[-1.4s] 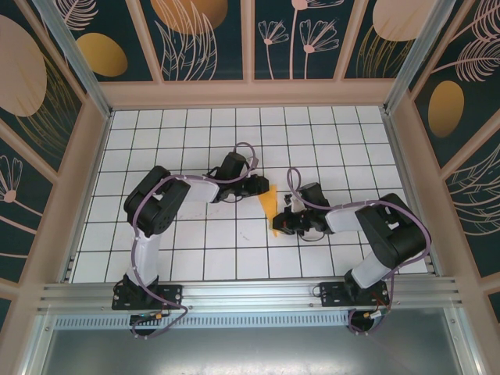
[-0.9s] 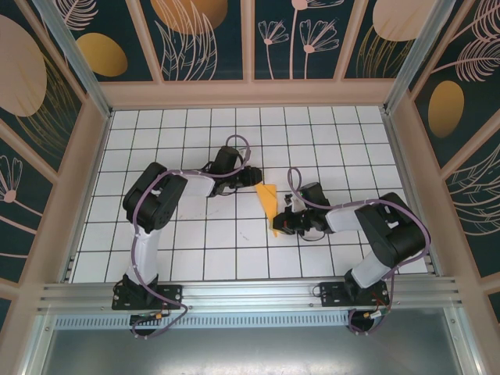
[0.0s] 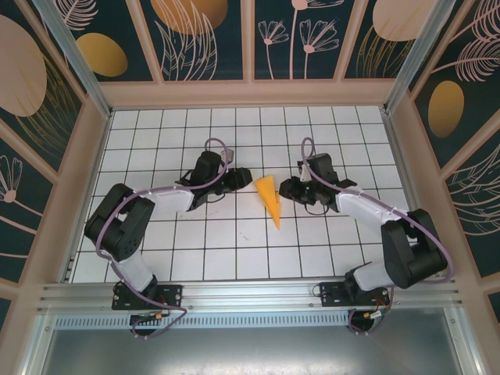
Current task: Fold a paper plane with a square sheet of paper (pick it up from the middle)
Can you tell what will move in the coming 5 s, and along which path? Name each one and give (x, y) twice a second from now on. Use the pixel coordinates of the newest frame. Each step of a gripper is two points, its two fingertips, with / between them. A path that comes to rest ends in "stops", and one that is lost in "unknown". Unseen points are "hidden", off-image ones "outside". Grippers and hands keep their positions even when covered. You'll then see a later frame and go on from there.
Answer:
orange paper plane: (269, 198) (267, 198) (263, 199) (259, 201) (256, 201) (254, 199) (254, 200) (253, 193) stops
robot's left gripper: (245, 179)/(252, 176) (242, 183)/(249, 179) (242, 183)/(249, 180) (243, 184)/(249, 181) (242, 184)/(248, 181) (243, 194)/(248, 191) (245, 196)/(246, 195) (237, 192)/(243, 187) (209, 188)/(217, 182) (210, 192)/(217, 187) (213, 193)/(220, 188)
robot's right gripper: (280, 191)/(286, 193) (274, 200)/(282, 202) (269, 202)/(277, 203) (262, 204)/(270, 205) (254, 206)/(263, 207) (252, 205)/(262, 209) (252, 205)/(258, 208) (258, 192)/(258, 192) (255, 193)/(259, 192) (251, 194)/(260, 193) (250, 196)/(258, 194)

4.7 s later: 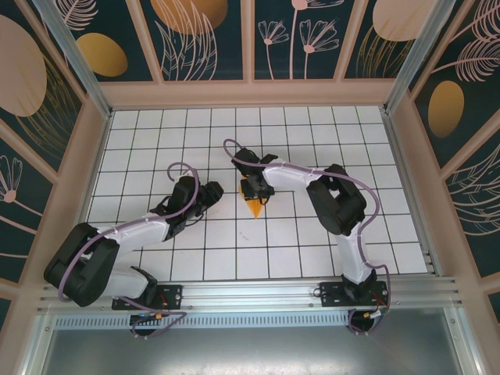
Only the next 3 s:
robot's left gripper: (212, 193)/(219, 188) (213, 193)/(221, 187) (203, 183)/(215, 177) (141, 180)/(169, 168) (135, 187)/(163, 181) (127, 179)/(155, 172) (129, 174)/(157, 168)
robot's right gripper: (251, 196)/(260, 195) (249, 193)/(258, 191) (253, 160)/(266, 157) (354, 164)/(374, 172) (345, 173)/(366, 179) (335, 172)/(358, 174) (335, 170)/(361, 172)

